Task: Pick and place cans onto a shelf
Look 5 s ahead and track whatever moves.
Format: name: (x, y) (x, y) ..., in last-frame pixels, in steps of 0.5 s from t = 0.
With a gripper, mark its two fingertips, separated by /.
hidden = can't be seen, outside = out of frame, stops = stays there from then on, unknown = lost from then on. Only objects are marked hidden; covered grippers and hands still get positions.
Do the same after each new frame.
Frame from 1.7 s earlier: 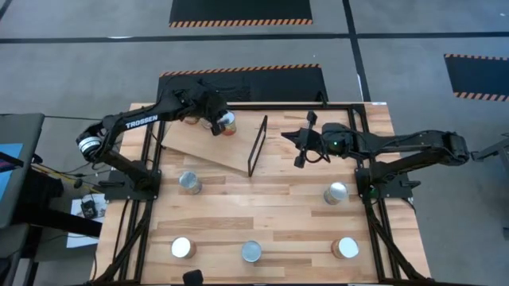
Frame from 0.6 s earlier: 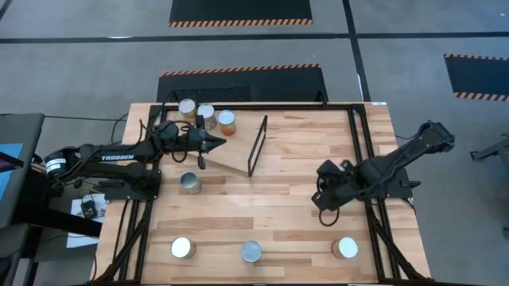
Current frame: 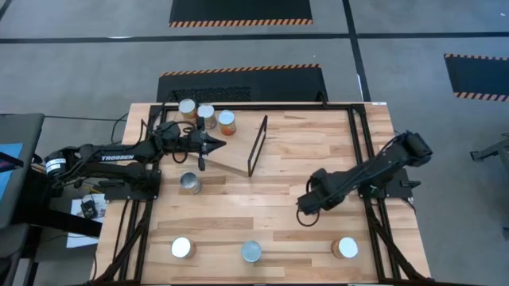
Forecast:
blue-labelled can: hidden hidden hidden hidden (244, 122) (244, 127) (245, 130) hidden hidden hidden (248, 132)
robot's right gripper: (328, 197)/(337, 191) (330, 195)/(335, 192) (316, 176)/(317, 176) (282, 118)/(282, 118) (251, 117)/(251, 117) (249, 128)/(249, 128) (248, 130)/(248, 130) (248, 135)/(248, 134) (245, 136)/(245, 132) (245, 131)/(245, 125) (257, 140)/(257, 139)

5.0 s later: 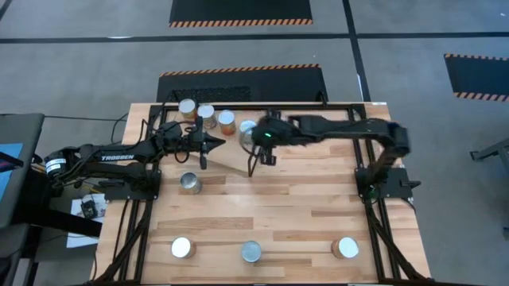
red-labelled can: (184, 248) (184, 248) hidden hidden hidden hidden hidden hidden (217, 168) (222, 152) (223, 145)
robot's left gripper: (225, 142)/(225, 142) (228, 146)/(228, 146) (215, 176)/(215, 176) (195, 233)/(195, 233) (185, 252)/(190, 257) (185, 250)/(190, 254) (187, 245)/(188, 246) (209, 208)/(209, 208) (210, 173)/(210, 173) (217, 148)/(217, 148) (220, 144)/(220, 144)
robot's right gripper: (257, 140)/(257, 139) (277, 146)/(278, 146) (287, 144)/(287, 144) (289, 137)/(289, 137) stops

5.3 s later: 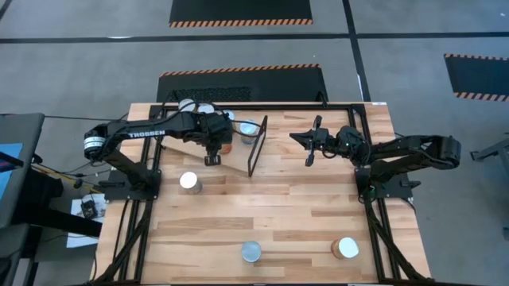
grey-labelled can: (190, 183) (190, 183) (190, 183) (190, 183) hidden hidden (190, 183) (199, 185) (213, 189) (214, 177) (207, 155)
robot's left gripper: (220, 144)/(220, 144) (220, 142)/(220, 143) (219, 141)/(220, 143) (212, 139)/(212, 142) (197, 179)/(197, 179) (191, 184)/(193, 188) (188, 184)/(190, 188) (192, 188)/(192, 188) (207, 192)/(207, 192) (218, 181)/(218, 181) (196, 154)/(196, 154)

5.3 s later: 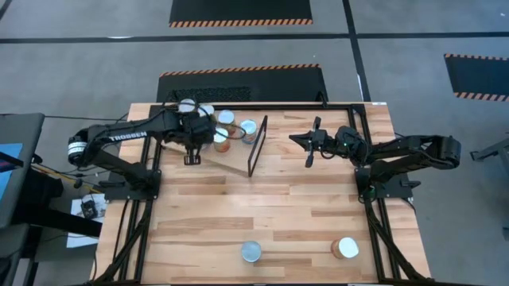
robot's left gripper: (199, 142)/(199, 142) (199, 137)/(199, 137) (200, 135)/(200, 135) (200, 134)/(200, 134) (201, 135)/(201, 135) (201, 136)/(201, 136) (201, 133)/(201, 135) (205, 127)/(205, 130) (222, 151)/(222, 151) (227, 160)/(227, 160) (230, 152)/(230, 152)
robot's right gripper: (289, 137)/(289, 136) (289, 137)/(289, 136) (289, 137)/(289, 136) (289, 137)/(289, 136) (289, 137)/(289, 136) (289, 136)/(289, 136) (289, 137)/(289, 136) (289, 137)/(289, 136) (288, 142)/(288, 142) (290, 179)/(290, 179) (323, 217)/(324, 216)

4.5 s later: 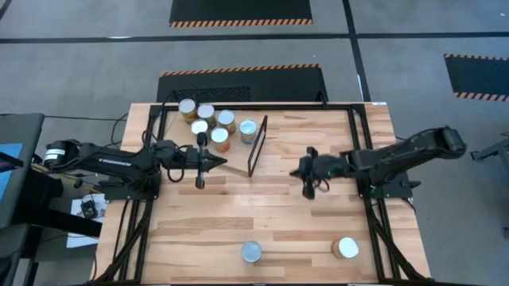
orange-labelled can: (344, 248) (344, 248) hidden hidden hidden hidden hidden hidden hidden (231, 191) (231, 191)
robot's left gripper: (227, 161)/(227, 161) (230, 153)/(230, 153) (230, 153)/(230, 153) (230, 153)/(230, 153) (230, 152)/(230, 152) (229, 150)/(229, 150) (226, 147)/(226, 147) (225, 150)/(225, 150) (225, 150)/(225, 150) (225, 154)/(225, 154) (226, 157)/(226, 157)
robot's right gripper: (289, 175)/(289, 175) (320, 213)/(321, 213) (339, 256)/(346, 253) (339, 253)/(348, 249) (335, 238)/(335, 238) (291, 191)/(291, 191) (249, 192)/(249, 191) (245, 196)/(244, 195) (240, 197)/(236, 192) (257, 192)/(257, 191) (271, 176)/(271, 175)

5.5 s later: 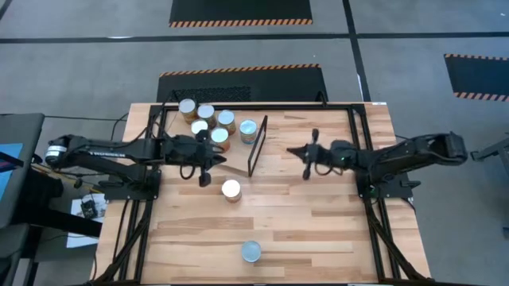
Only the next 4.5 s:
orange-labelled can: (231, 191) (231, 191) (227, 188) (224, 185) hidden hidden hidden hidden hidden (218, 180)
robot's left gripper: (227, 160)/(227, 160) (231, 182)/(231, 182) (221, 187)/(221, 187) (220, 181)/(220, 181) (226, 184)/(228, 190) (225, 184)/(227, 188) (203, 177)/(203, 177) (216, 181)/(217, 183) (219, 185)/(220, 192) (215, 182)/(217, 188)
robot's right gripper: (287, 149)/(287, 149) (292, 140)/(292, 139) stops

